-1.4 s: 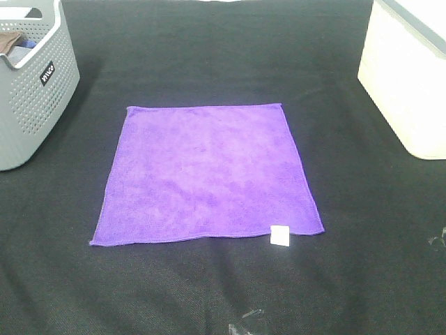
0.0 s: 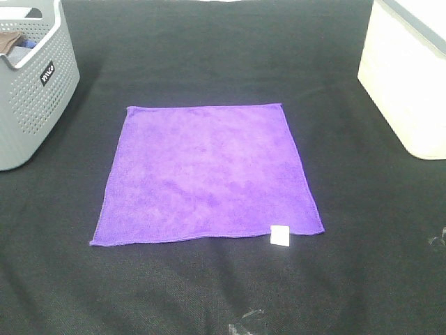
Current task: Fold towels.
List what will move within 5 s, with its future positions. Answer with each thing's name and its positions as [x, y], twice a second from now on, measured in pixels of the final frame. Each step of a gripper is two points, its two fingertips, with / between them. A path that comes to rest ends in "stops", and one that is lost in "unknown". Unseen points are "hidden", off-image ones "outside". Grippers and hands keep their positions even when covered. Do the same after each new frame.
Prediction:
left gripper: outside outside outside outside outside outside outside outside [109, 196]/[47, 210] [111, 212]/[54, 223] [113, 216]/[56, 224]
right gripper: outside outside outside outside outside outside [374, 146]/[432, 155] [346, 166]/[398, 180] [317, 186]/[364, 205] [312, 197]/[357, 217] [312, 197]/[355, 216]

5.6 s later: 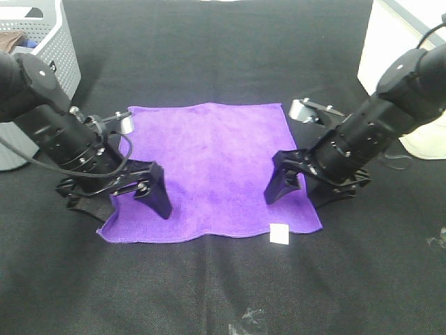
purple towel: [208, 174] [209, 173] [211, 172] [211, 173] [208, 162] [208, 139] [207, 128] [206, 125] [206, 128] stops
left gripper: [168, 217]/[108, 221] [173, 221]/[124, 221] [156, 232]/[150, 230] [148, 231]/[142, 229] [139, 208]/[133, 206] [138, 146]/[133, 145] [151, 110]/[146, 110] [153, 106]/[148, 106] [150, 111]/[143, 112] [145, 116]/[131, 118] [139, 119]/[114, 124]
right gripper: [268, 202]/[313, 205] [257, 206]/[296, 201] [275, 215]/[280, 213] [278, 221]/[284, 220] [278, 193]/[284, 193] [269, 122]/[275, 122] [259, 95]/[264, 95] [261, 97]/[265, 97] [264, 108]/[273, 108] [267, 114]/[283, 115] [271, 116]/[295, 116]

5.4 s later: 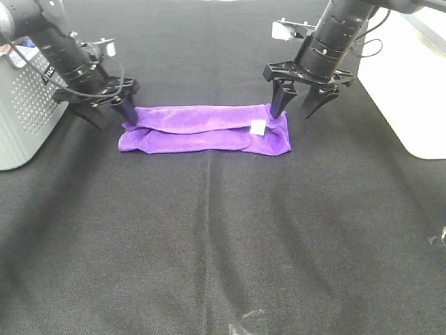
purple towel: [206, 129] [206, 129] [206, 129] [207, 129] [209, 129] [214, 129] [219, 128] [224, 128] [227, 126] stops
left gripper: [134, 122]/[101, 128] [141, 122]/[105, 131] [148, 121]/[109, 133] [157, 123]/[118, 132] [172, 132]/[138, 132] [166, 138]/[161, 136] [190, 127]/[185, 126] [214, 116]/[209, 116] [254, 105]/[239, 108] [261, 83]/[237, 85] [190, 48]/[155, 48]
right gripper: [275, 117]/[305, 117] [275, 117]/[305, 117] [275, 117]/[305, 117] [275, 117]/[305, 117] [275, 117]/[305, 117] [276, 112]/[306, 112] [281, 87]/[313, 88] [285, 63]/[319, 63] [290, 36]/[324, 37] [290, 22]/[325, 24] [308, 10]/[346, 10]

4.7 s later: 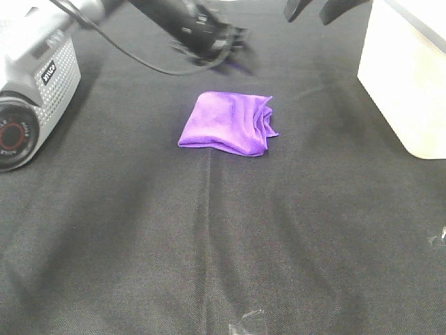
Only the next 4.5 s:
left gripper: [254, 73]/[229, 73] [158, 35]/[119, 35] [114, 23]/[72, 21] outside outside outside outside outside outside outside
right gripper: [289, 21]/[324, 23] [318, 5]/[357, 3] outside outside outside outside outside outside outside outside

